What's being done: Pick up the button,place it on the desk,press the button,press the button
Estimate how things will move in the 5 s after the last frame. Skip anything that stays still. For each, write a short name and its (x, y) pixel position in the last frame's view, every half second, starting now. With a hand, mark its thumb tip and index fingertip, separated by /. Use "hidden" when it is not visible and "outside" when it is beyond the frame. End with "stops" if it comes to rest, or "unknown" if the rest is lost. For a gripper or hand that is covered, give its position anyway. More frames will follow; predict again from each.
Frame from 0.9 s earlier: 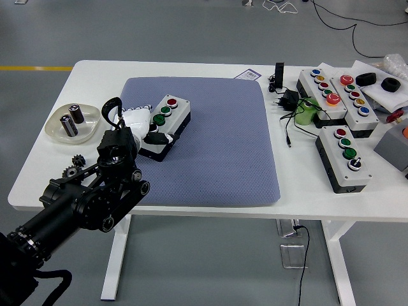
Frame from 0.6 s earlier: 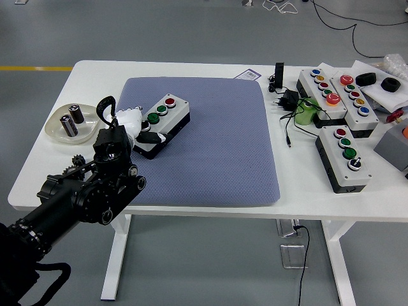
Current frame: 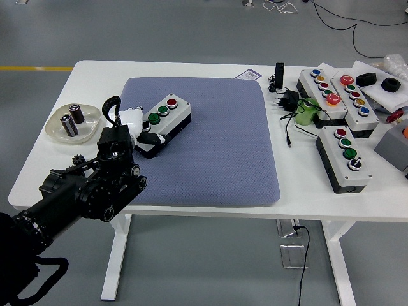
grey control box with four buttons: (163, 126) (161, 125) (200, 115) (212, 132) (206, 149) (207, 153) stops
white and black robot hand: (168, 139)/(141, 108) (166, 136)/(139, 113) (199, 124)/(177, 100) (207, 137)/(199, 110) (198, 148)/(187, 127) (195, 134)/(197, 108) (195, 122)/(207, 101) (195, 123)/(211, 111) (195, 139)/(211, 130) (196, 147)/(214, 137) (201, 149)/(217, 138)

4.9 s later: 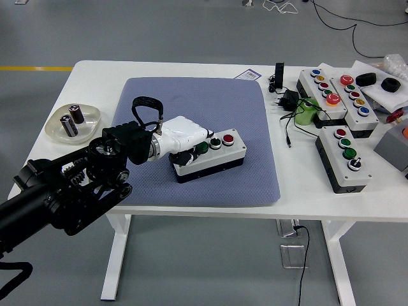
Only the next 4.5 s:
white and black robot hand: (198, 152)/(215, 141) (210, 136)/(226, 127) (210, 140)/(226, 132) (214, 144)/(228, 135) (213, 126)/(226, 110) (209, 90)/(213, 59) (111, 27)/(127, 59) (53, 49)/(75, 59) (45, 51)/(68, 59) (45, 59)/(68, 67)

